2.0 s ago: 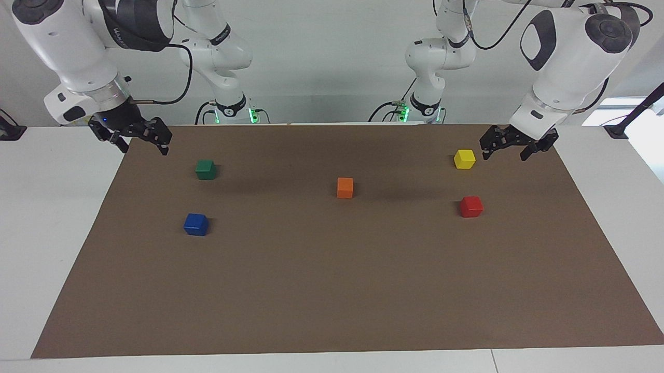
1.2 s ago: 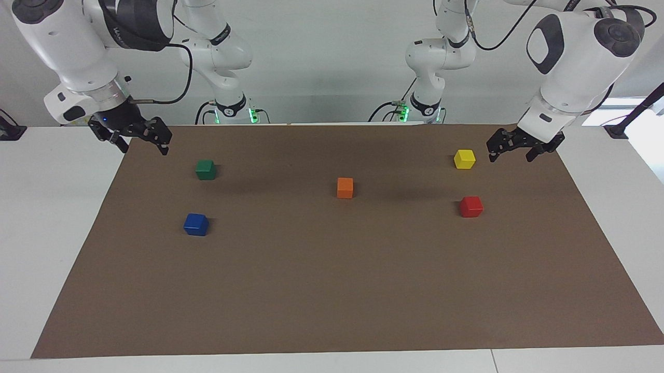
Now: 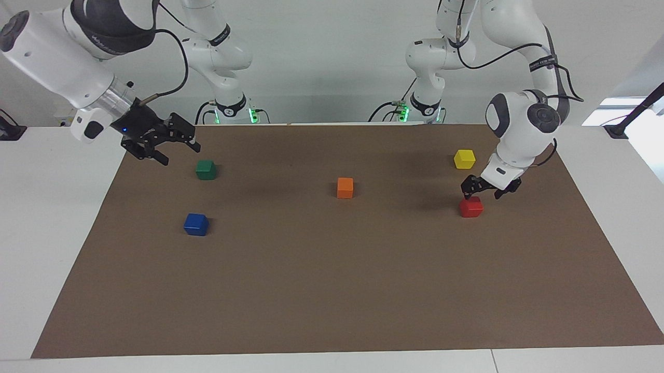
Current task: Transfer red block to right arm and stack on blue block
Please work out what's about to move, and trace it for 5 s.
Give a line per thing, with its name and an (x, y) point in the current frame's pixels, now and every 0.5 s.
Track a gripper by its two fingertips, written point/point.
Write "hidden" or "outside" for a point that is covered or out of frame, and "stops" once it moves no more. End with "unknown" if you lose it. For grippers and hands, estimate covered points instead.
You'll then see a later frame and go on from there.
red block: (471, 206) (471, 206) (471, 206) (471, 206) (464, 191) (446, 163) (404, 138) (363, 141) (338, 133) (332, 133) (325, 133)
robot's left gripper: (467, 198)/(495, 197) (463, 202)/(490, 201) (459, 207)/(486, 206) (463, 210)/(478, 209) (461, 198)/(473, 193) (446, 164)/(450, 154) (402, 149)/(400, 134) (365, 151)/(360, 135) (339, 142)/(333, 127) (329, 140)/(323, 126) (327, 142)/(321, 128)
robot's right gripper: (169, 162)/(198, 150) (206, 165)/(215, 144) (233, 149)/(226, 128) (235, 162)/(214, 143) (243, 159)/(221, 141) (276, 153)/(259, 136) (298, 147)/(281, 132) (309, 145)/(290, 130) (321, 149)/(301, 132) (327, 150)/(308, 132) (332, 150)/(314, 132)

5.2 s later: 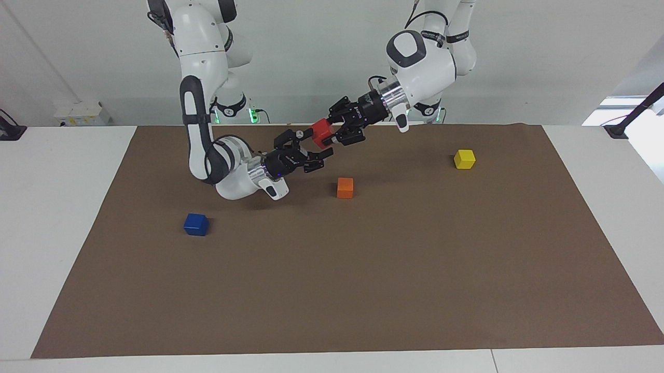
red block: (323, 133) (322, 135) (322, 137) (323, 138) (323, 140) (321, 144) (283, 146) (227, 139) (189, 142) (170, 157) (169, 182)
robot's left gripper: (323, 142)/(318, 128) (321, 144)/(317, 130) (322, 145)/(318, 131) (323, 145)/(318, 131) (341, 154)/(331, 129) (392, 165)/(382, 140) (439, 171)/(442, 155) (461, 164)/(484, 157) (479, 149)/(509, 145) (478, 145)/(509, 142) (479, 150)/(510, 148)
robot's right gripper: (332, 150)/(314, 132) (335, 149)/(318, 132) (334, 146)/(324, 134) (335, 147)/(325, 135) (335, 151)/(326, 139) (335, 154)/(328, 142) (295, 158)/(294, 147) (226, 156)/(237, 149) (169, 141)/(187, 139) (163, 167)/(184, 167) (159, 191)/(180, 192)

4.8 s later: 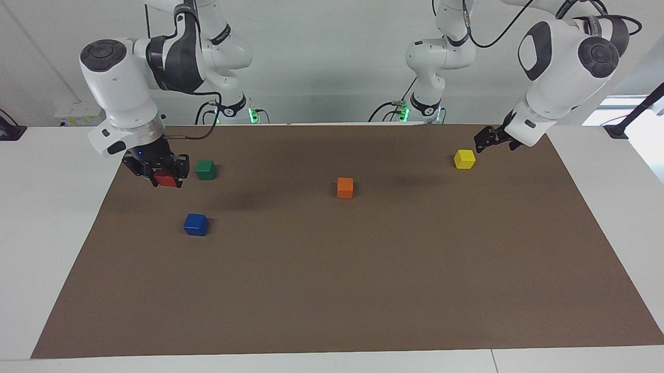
red block: (167, 176) (175, 197) (178, 210) (181, 218) (185, 221) (188, 221) stops
robot's right gripper: (158, 184)/(179, 185) (165, 204)/(185, 205) (170, 220)/(188, 221) (173, 227)/(191, 228) (177, 230)/(195, 230) (179, 229)/(197, 230) (182, 227)/(199, 227) stops

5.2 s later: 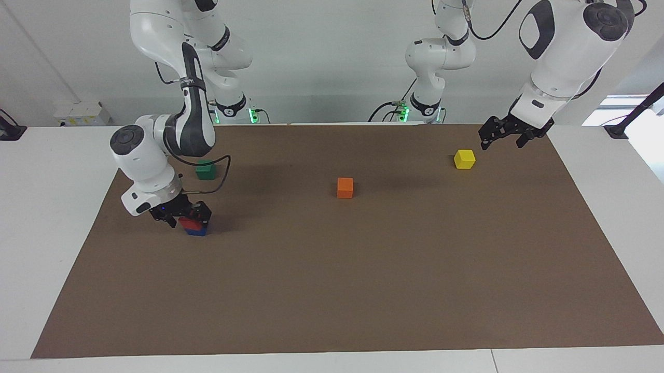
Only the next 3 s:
robot's right gripper: (175, 225)/(204, 226) (170, 223)/(200, 223) (161, 192)/(194, 192) (147, 147)/(183, 147) (135, 156)/(172, 156) stops

